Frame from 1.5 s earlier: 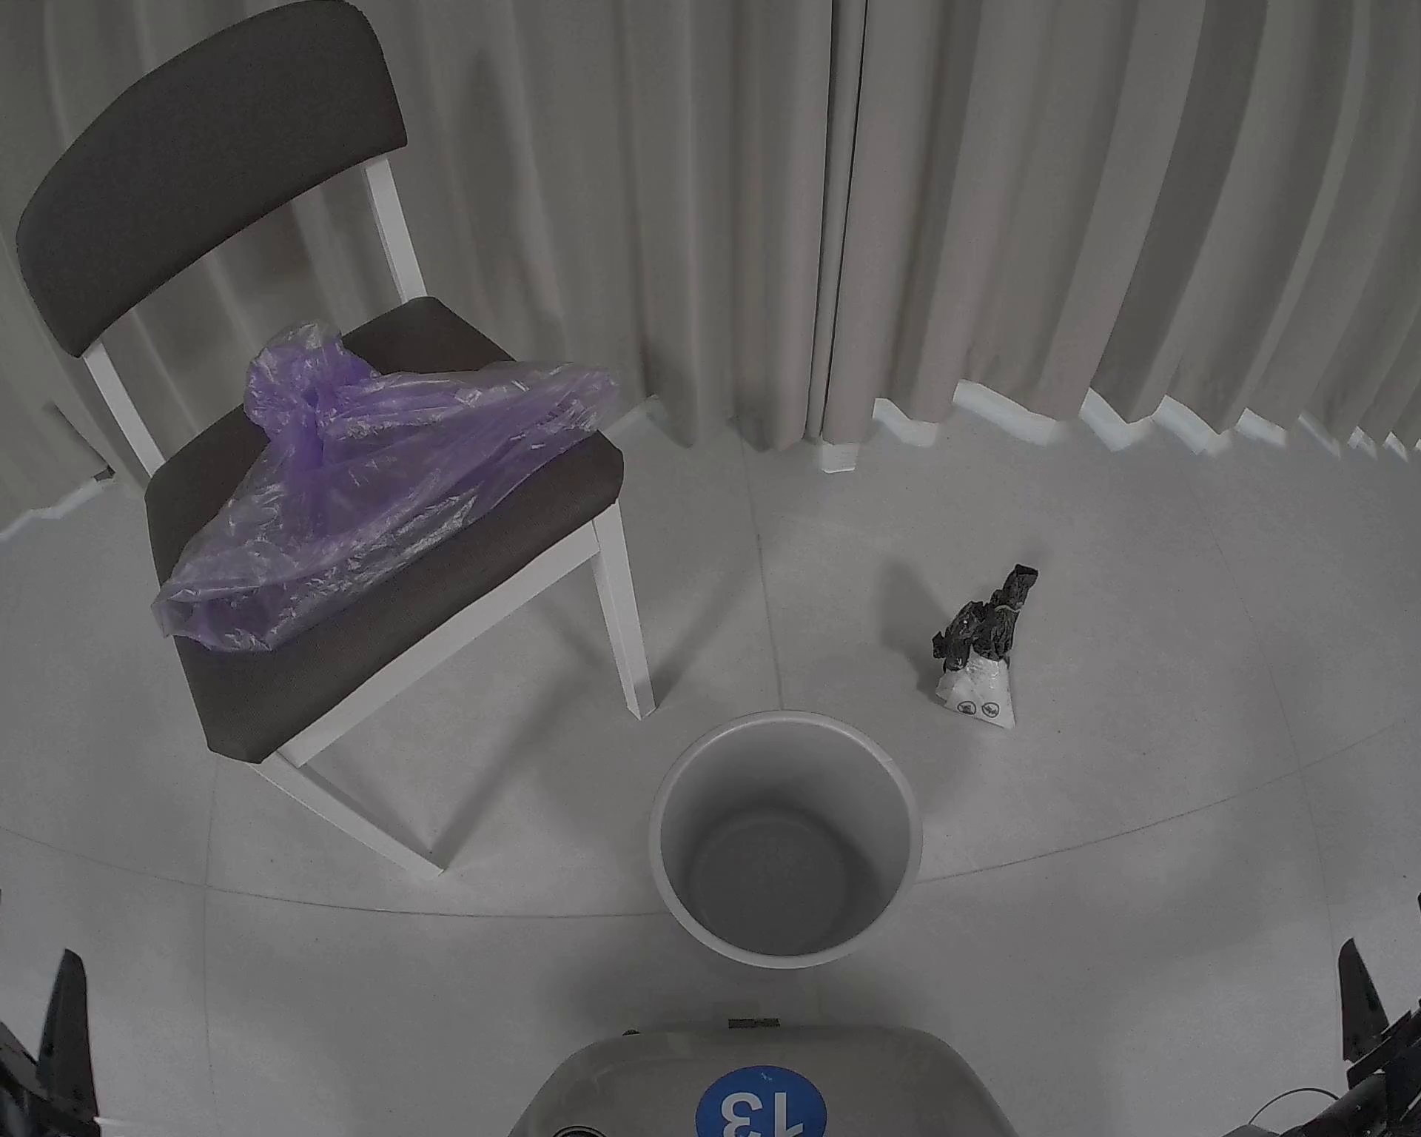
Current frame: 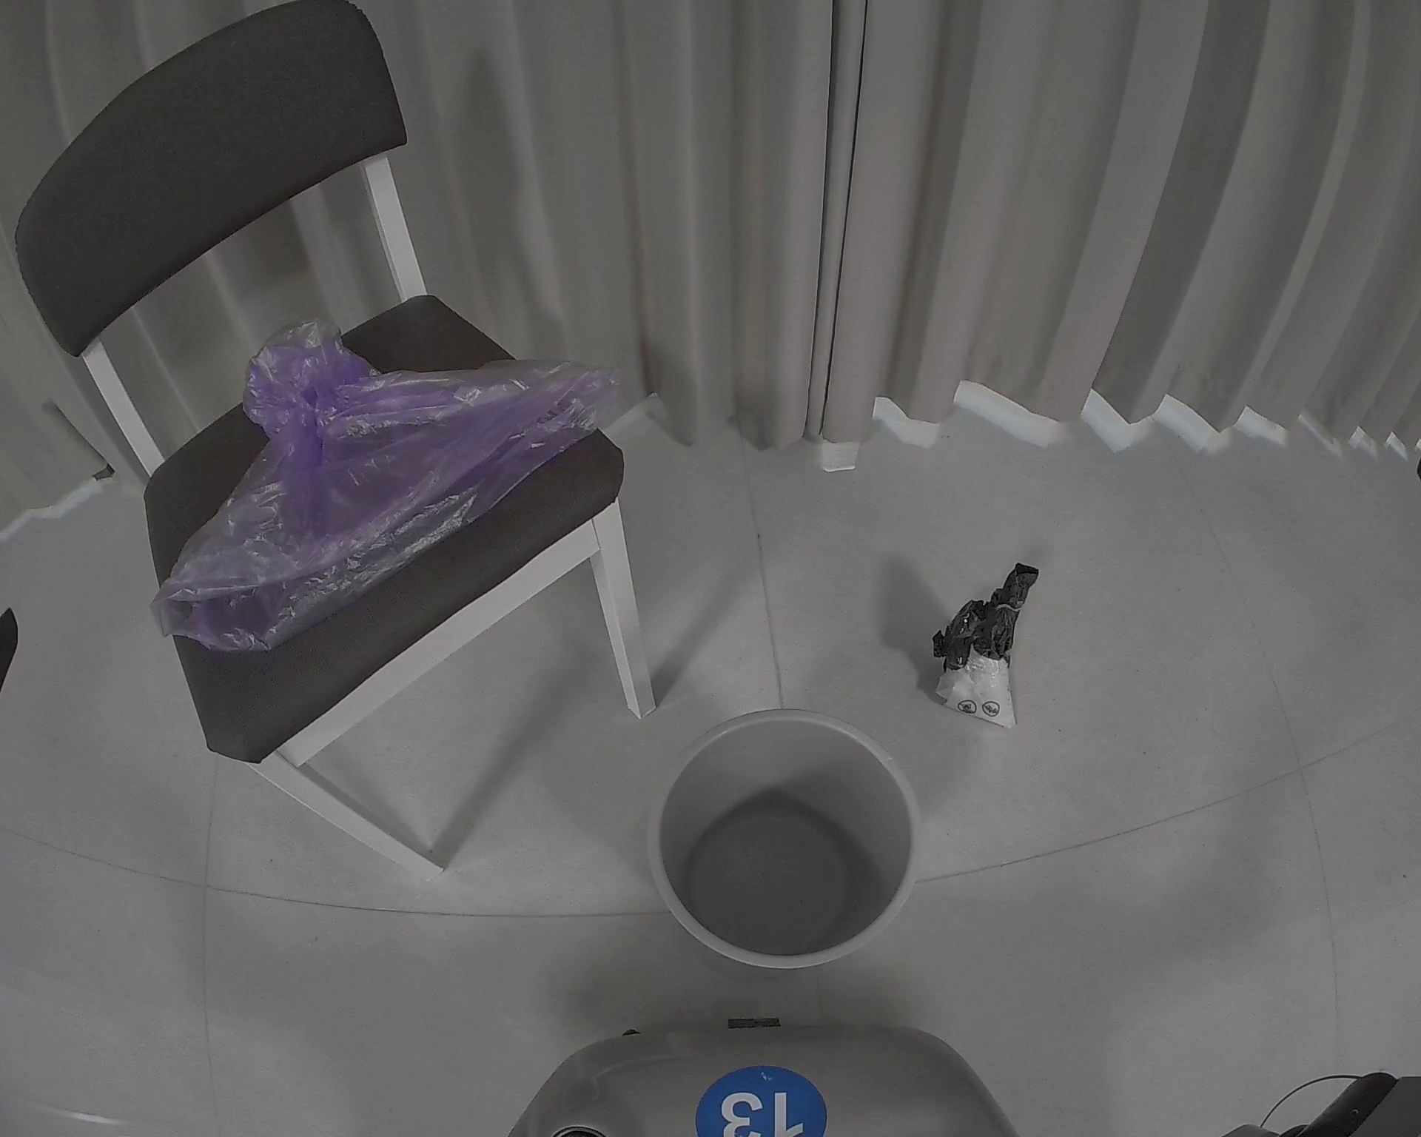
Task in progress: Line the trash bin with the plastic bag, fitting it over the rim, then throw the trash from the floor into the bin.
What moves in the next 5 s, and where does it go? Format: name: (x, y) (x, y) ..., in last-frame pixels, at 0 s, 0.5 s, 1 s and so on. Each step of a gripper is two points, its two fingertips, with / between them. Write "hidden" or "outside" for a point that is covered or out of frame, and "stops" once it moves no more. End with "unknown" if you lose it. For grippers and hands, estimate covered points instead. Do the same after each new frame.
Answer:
robot's left gripper: outside/(16, 630) outside/(29, 614) outside/(32, 621) outside/(56, 642) outside/(69, 611) (13, 548)/(103, 644) (61, 591)/(153, 676) (99, 541)/(188, 613) (117, 551)/(203, 620) (119, 538)/(204, 602) (123, 533)/(208, 596)
robot's right gripper: (1419, 466)/outside (1360, 568)/(1412, 540) (1339, 591)/(1396, 560) (1352, 592)/(1406, 561) (1360, 583)/(1413, 553) (1371, 560)/outside (1382, 536)/(1408, 537) (1380, 534)/(1406, 535) (1371, 533)/(1400, 535) stops

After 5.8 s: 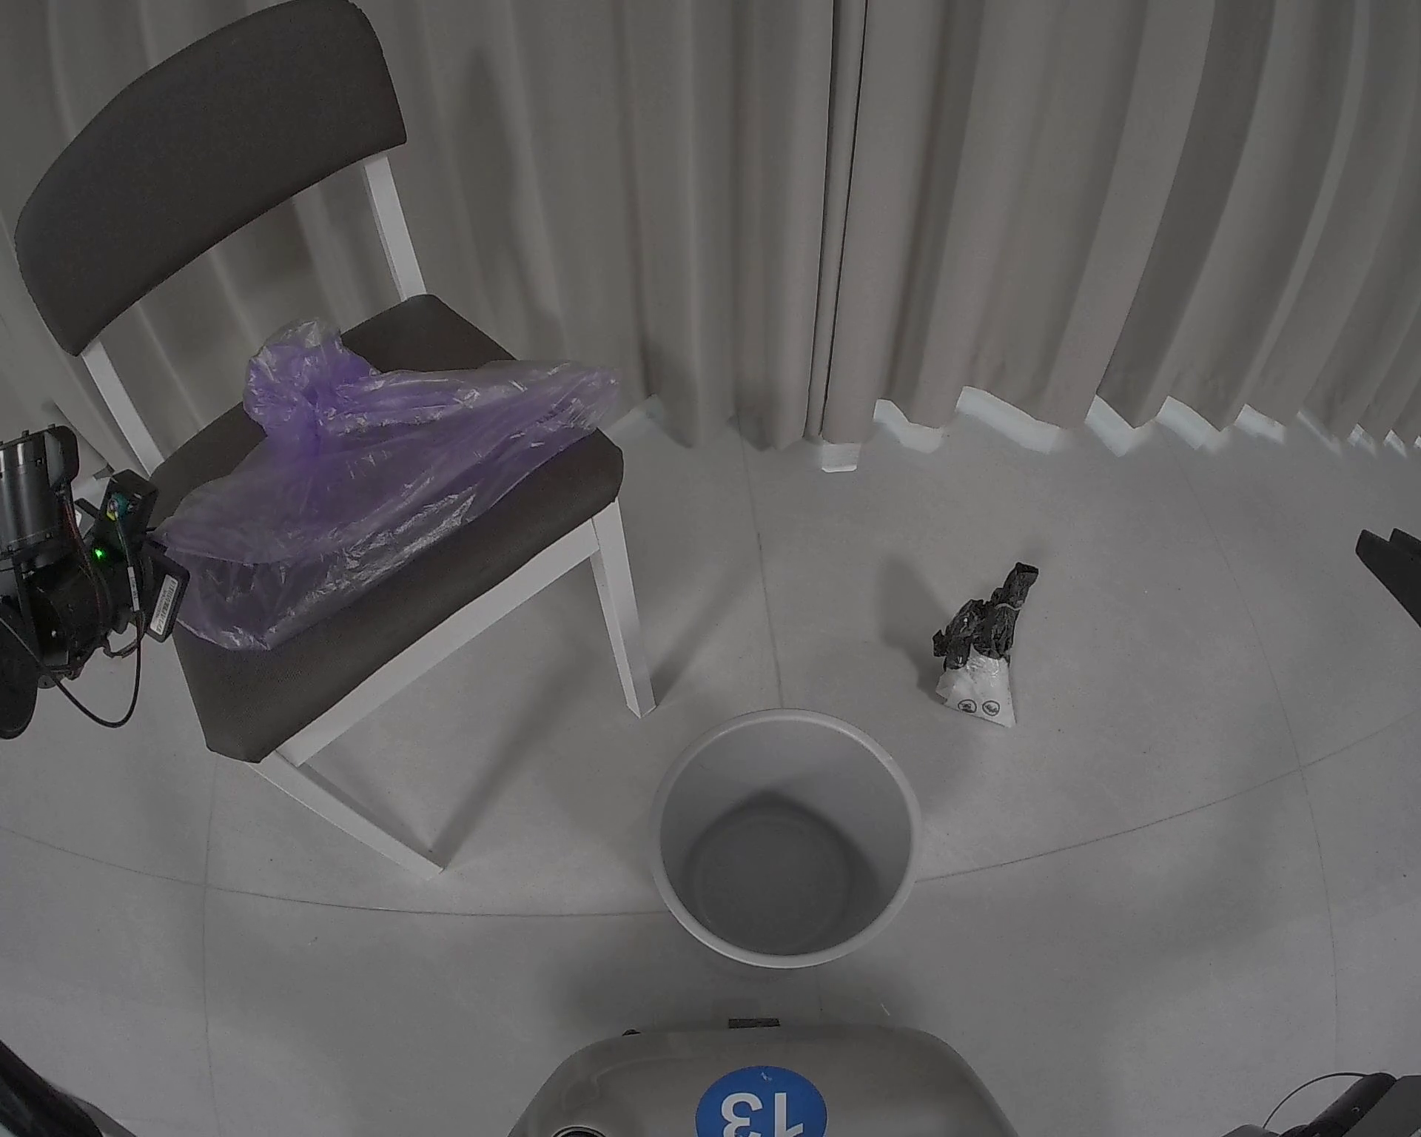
purple plastic bag: (360, 477) (356, 455) (355, 433) (369, 374) (411, 336) (458, 356) (504, 451) (487, 457) (470, 456) (454, 450) (437, 444)
robot's left gripper: (161, 541)/(165, 544) (174, 405)/(178, 408) (171, 335)/(176, 337) (218, 233)/(224, 234) (277, 127)/(284, 127) (341, 44)/(348, 43) (352, 8)/(360, 7) (344, 19)/(351, 17) outside outside outside
robot's right gripper: (1360, 544)/(1390, 545) (1341, 579)/(1369, 568) (1295, 458)/(1351, 470) (1162, 517)/(1234, 509) (1088, 604)/(1173, 576) (1118, 590)/(1197, 567) (1066, 705)/(1149, 650) (851, 755)/(986, 672) (704, 804)/(860, 719) (624, 759)/(784, 693) (612, 755)/(771, 696)

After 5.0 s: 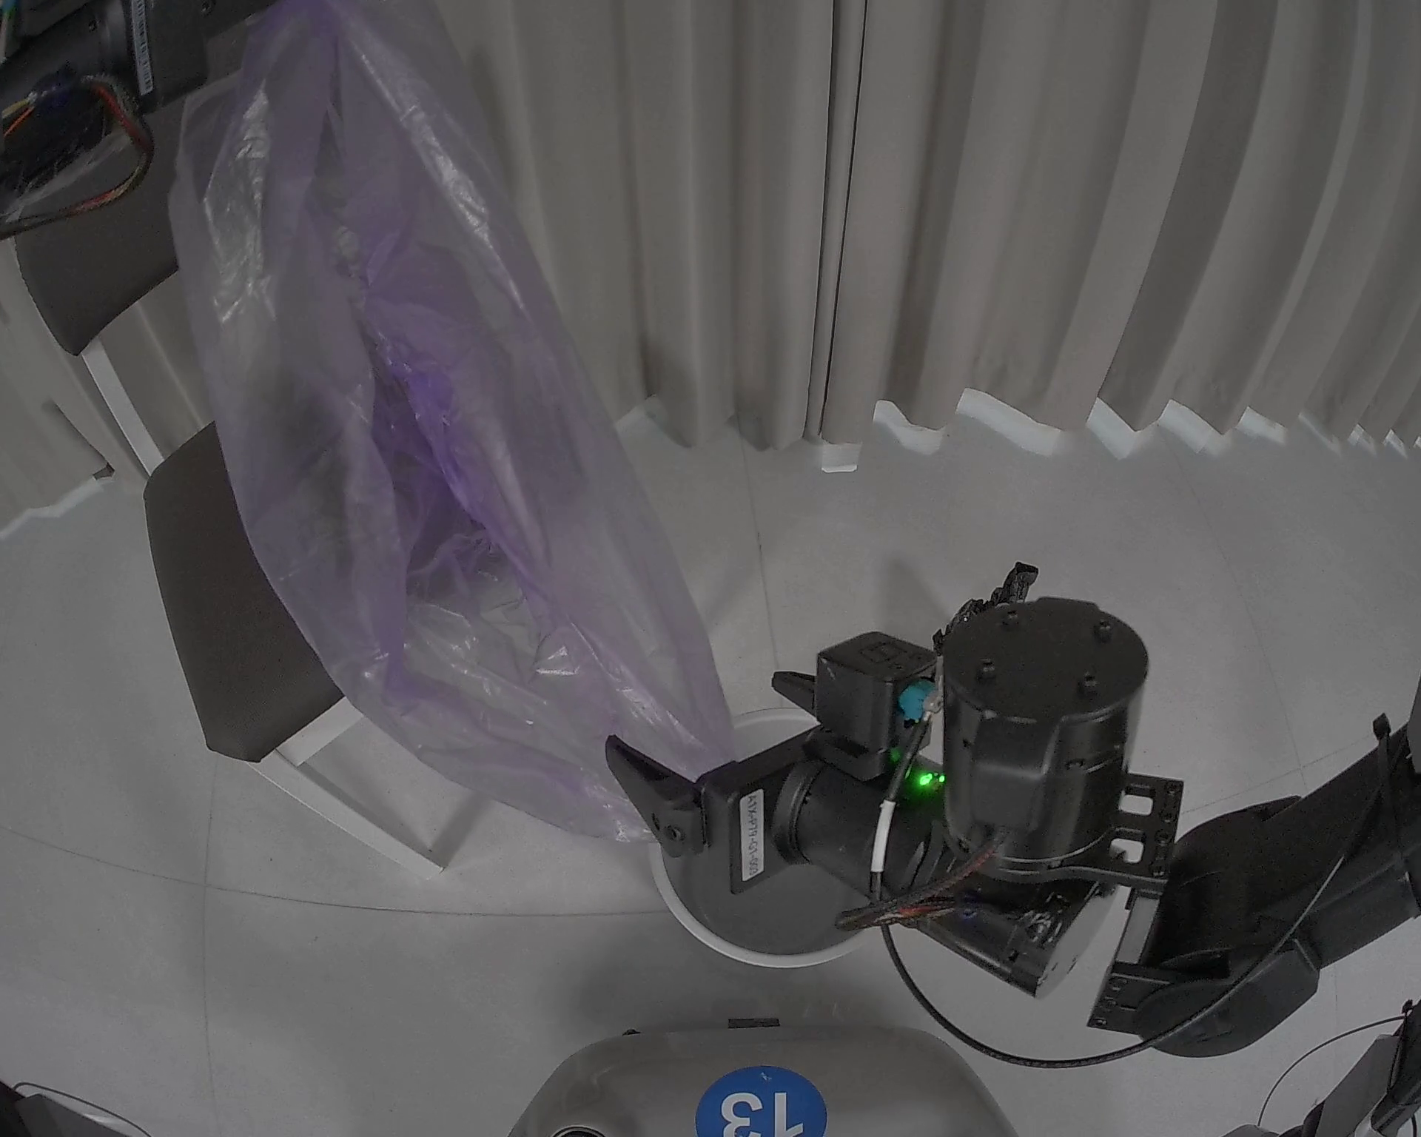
purple plastic bag: (437, 444) (456, 431) (488, 422) (546, 428) (607, 452) (650, 500) (693, 571) (739, 678) (781, 770) (806, 832) (823, 840)
robot's left gripper: outside outside (310, 17)/(317, 15) (314, 32)/(321, 30) (330, 46)/(337, 44) (356, 173)/(364, 173) (345, 294)/(351, 296) (375, 439)/(382, 442) (443, 606)/(450, 611) (507, 655)/(515, 660) (546, 682)/(553, 686)
robot's right gripper: (612, 755)/(771, 696) (677, 738)/(684, 735) (709, 725)/(715, 723) (806, 736)/(812, 733) (902, 676)/(908, 674) (969, 609)/(975, 607) (1035, 653)/(1041, 651) (1158, 739)/(1162, 737) (1209, 792)/(1213, 789) (1169, 822)/(1173, 818) (1140, 792)/(1144, 788)

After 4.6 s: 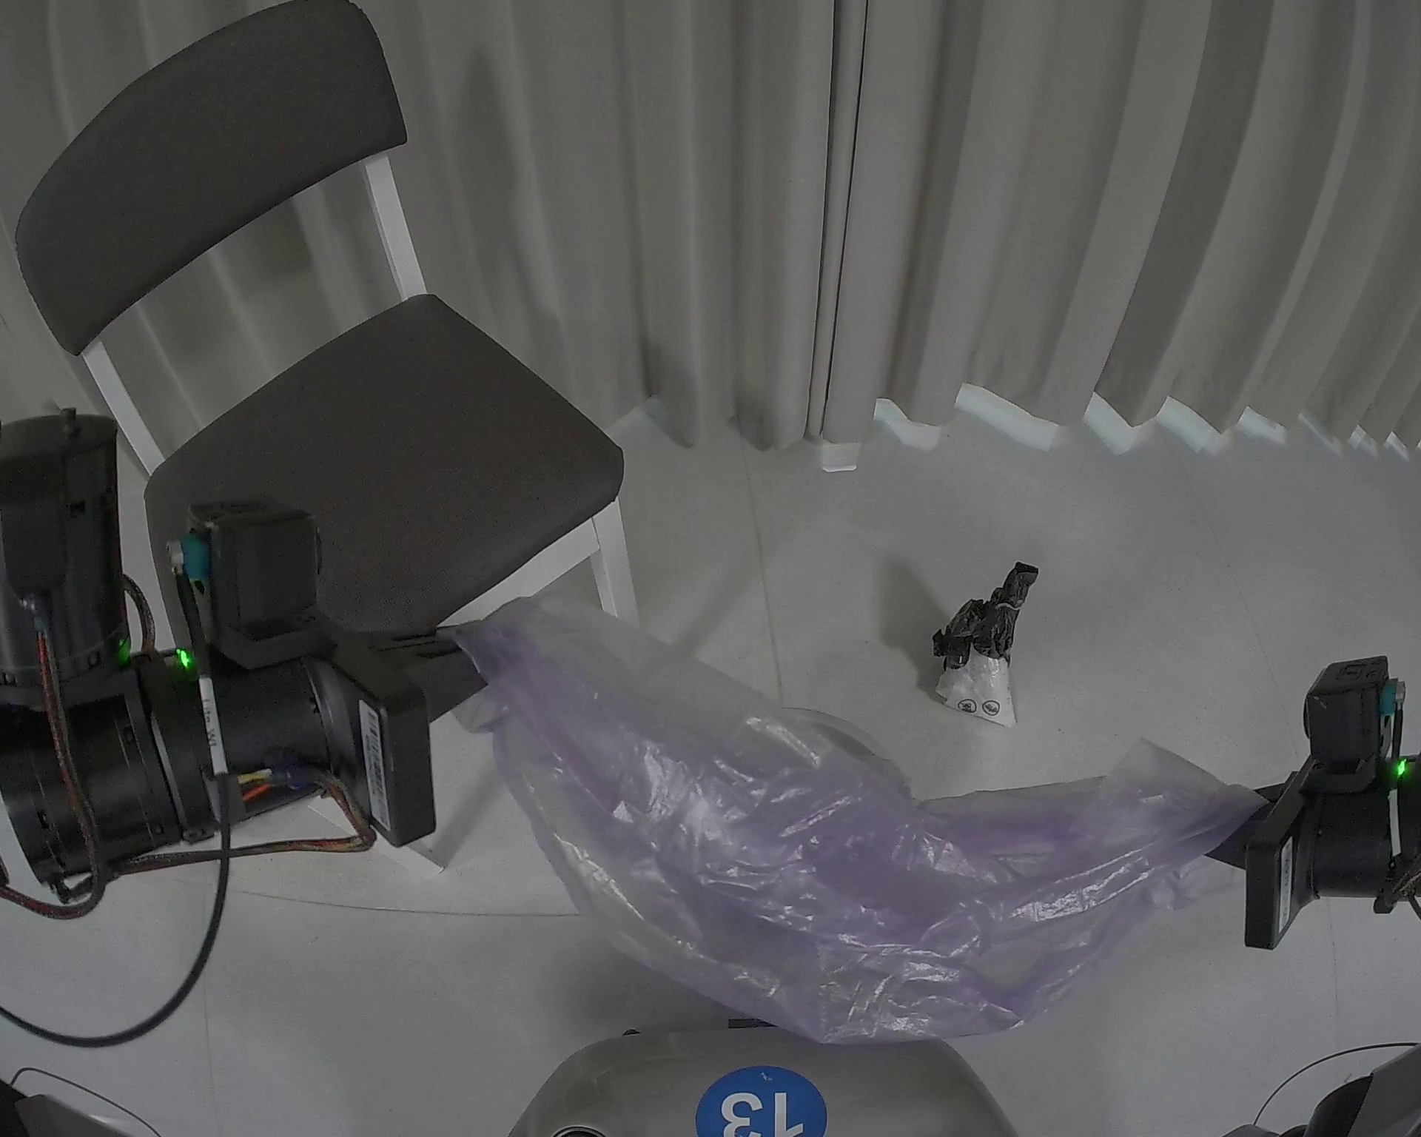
purple plastic bag: (810, 844) (826, 839) (822, 815) (816, 819) (806, 839) (798, 855) (792, 870) (800, 878) (813, 861) (813, 848) (799, 842)
robot's left gripper: (516, 655)/(524, 660) (544, 692)/(552, 696) (527, 718)/(534, 720) (501, 756)/(507, 758) (501, 773)/(508, 776) (503, 785)/(510, 788) (528, 835)/(534, 837) (570, 822)/(576, 824) (623, 798)/(629, 799) (614, 746)/(620, 747) (629, 735)/(634, 736)
robot's right gripper: (1166, 829)/(1170, 825) (1126, 760)/(1130, 757) (1110, 757)/(1114, 755) (1121, 805)/(1125, 804) (1098, 814)/(1101, 812) (1082, 813)/(1086, 812) (1040, 824)/(1044, 823) (1016, 823)/(1020, 822) (1029, 828)/(1032, 827) (1026, 829)/(1029, 829) (997, 822)/(1000, 822)

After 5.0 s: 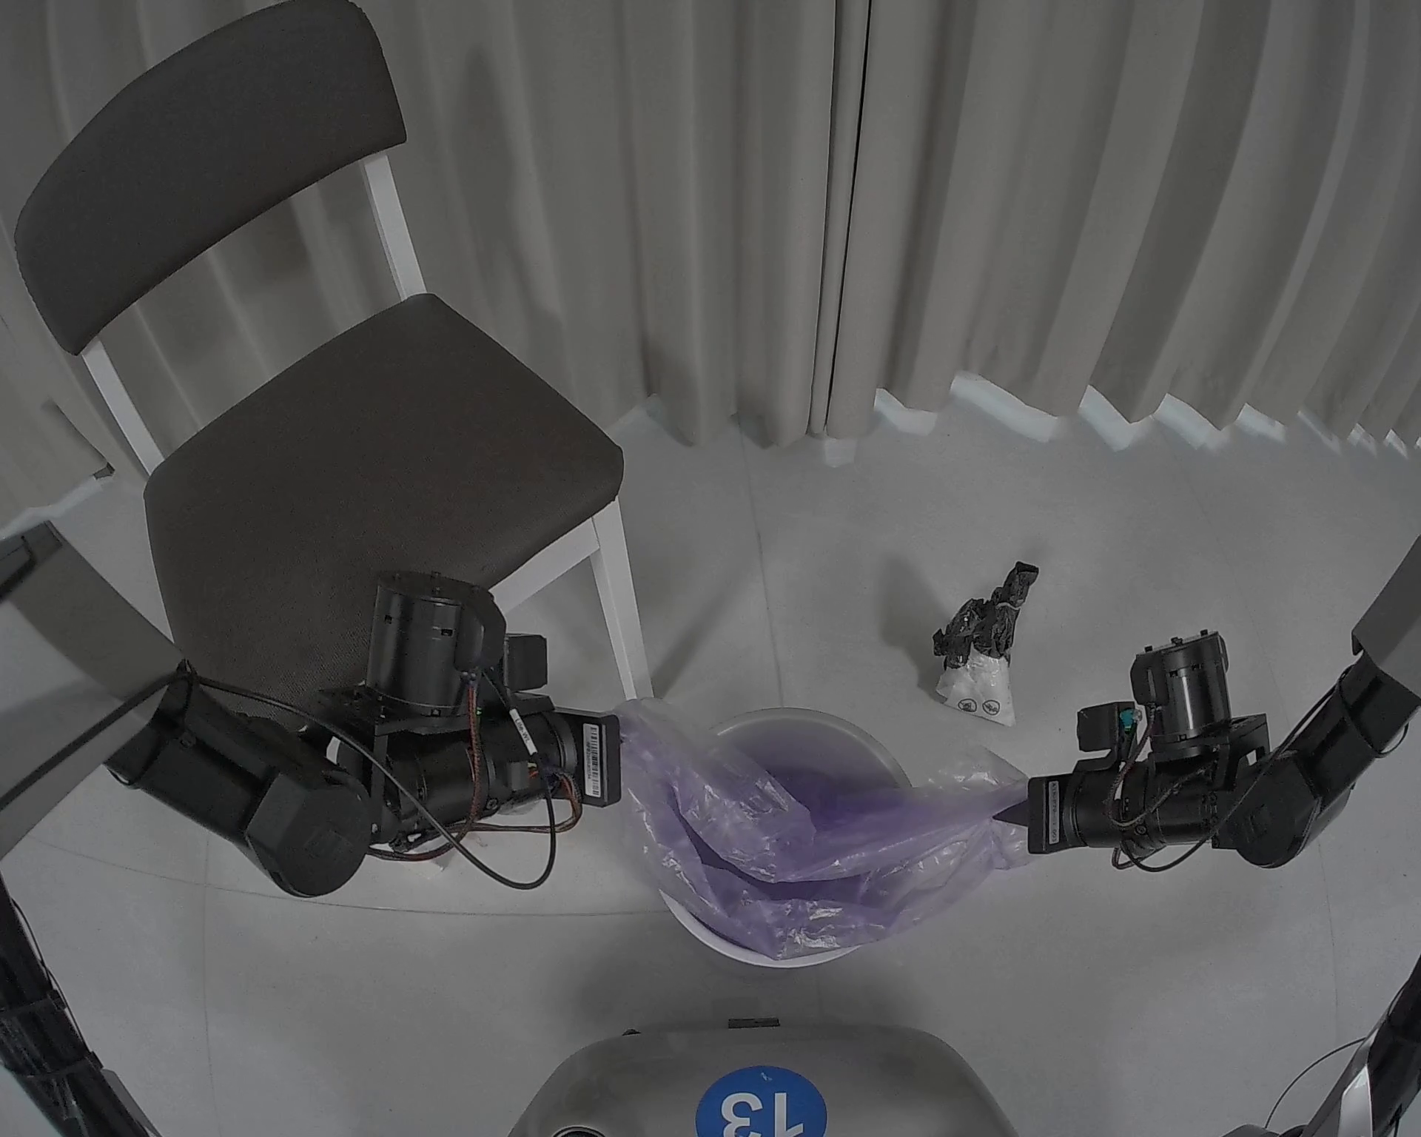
purple plastic bag: (799, 842) (850, 882) (821, 882) (804, 890) (796, 905) (795, 917) (797, 890) (802, 879) (799, 886) (797, 893) (793, 899)
robot's left gripper: (629, 735)/(634, 736) (675, 791)/(680, 792) (621, 792)/(626, 792) (605, 801)/(610, 801) (584, 854)/(590, 855) (588, 869)/(593, 870) (620, 829)/(625, 829) (601, 833)/(606, 834) (564, 853)/(569, 853) (625, 838)/(630, 838) (606, 841)/(611, 842)
robot's right gripper: (997, 822)/(1000, 822) (1039, 868)/(1042, 867) (973, 832)/(976, 832) (982, 868)/(986, 867) (1008, 893)/(1012, 892) (994, 896)/(997, 895) (982, 854)/(985, 854) (985, 838)/(989, 838) (952, 863)/(955, 863) (978, 852)/(981, 852) (962, 868)/(965, 868)

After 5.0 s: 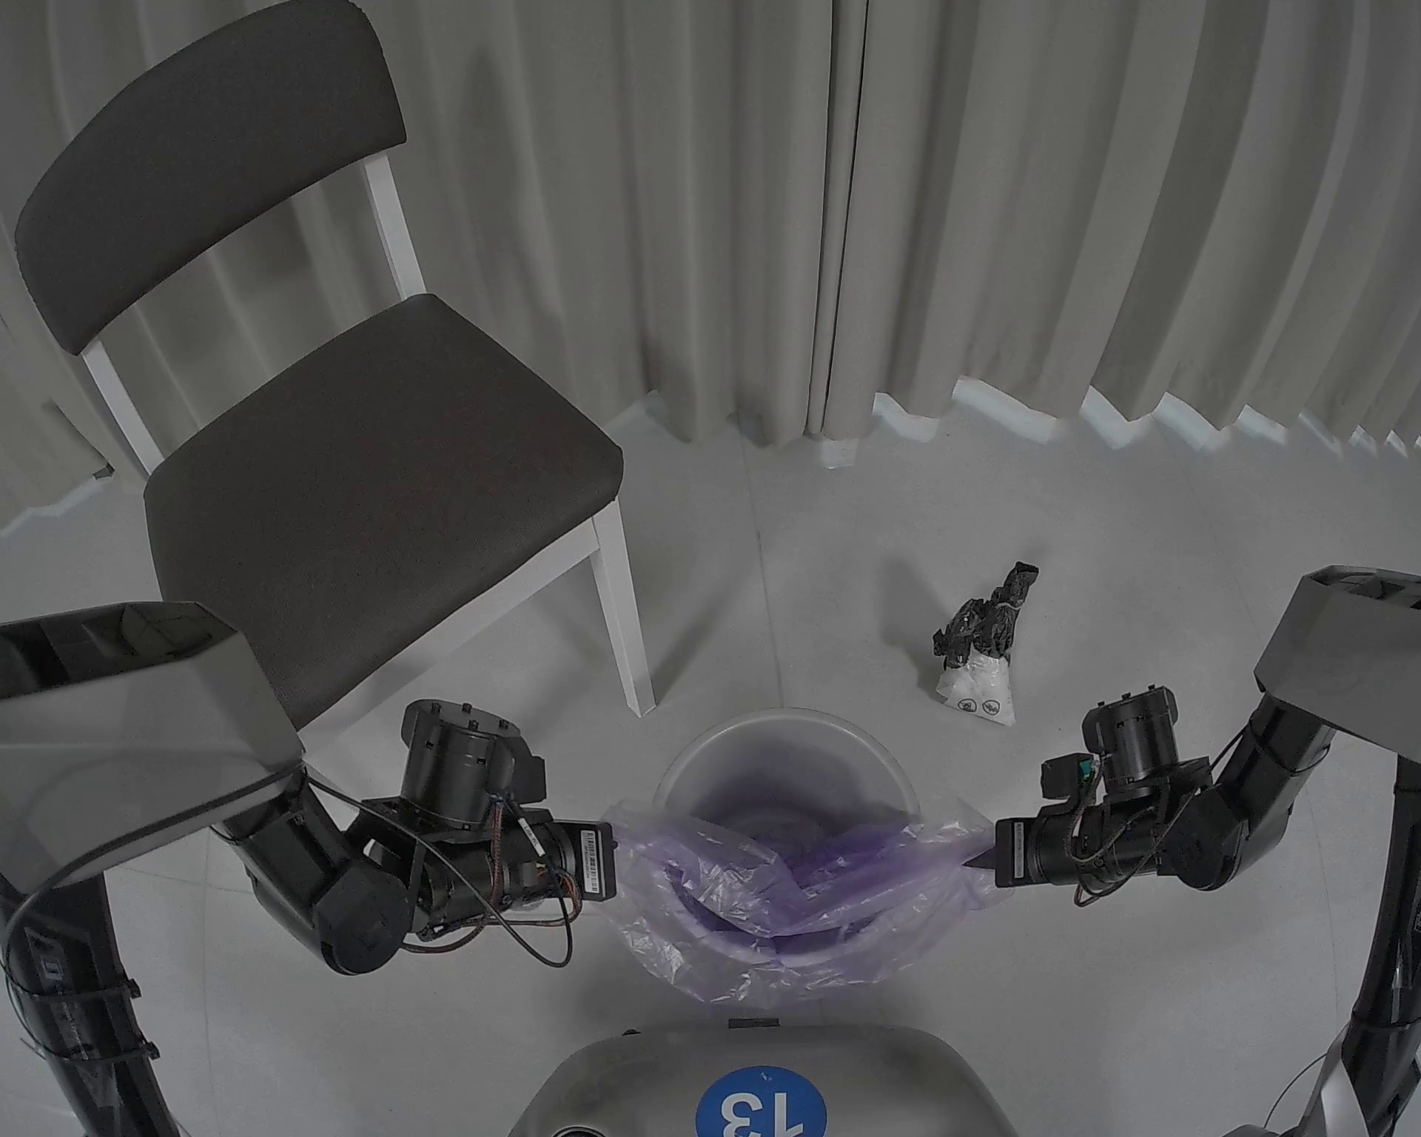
robot's left gripper: (606, 841)/(611, 842) (601, 794)/(607, 794) (613, 799)/(618, 800) (615, 788)/(620, 789) (612, 776)/(617, 776) (612, 777)/(618, 777) (608, 771)/(614, 771) (609, 781)/(614, 782) (623, 783)/(628, 783) (638, 788)/(644, 789) (636, 803)/(641, 804)
robot's right gripper: (962, 868)/(965, 868) (958, 871)/(961, 871) (967, 866)/(971, 866) (967, 869)/(970, 868) (947, 874)/(988, 869) (936, 865)/(1010, 857) (978, 832)/(1051, 816) (981, 819)/(1056, 790) (961, 843)/(1038, 797) (973, 827)/(1049, 781) (976, 825)/(1052, 779)

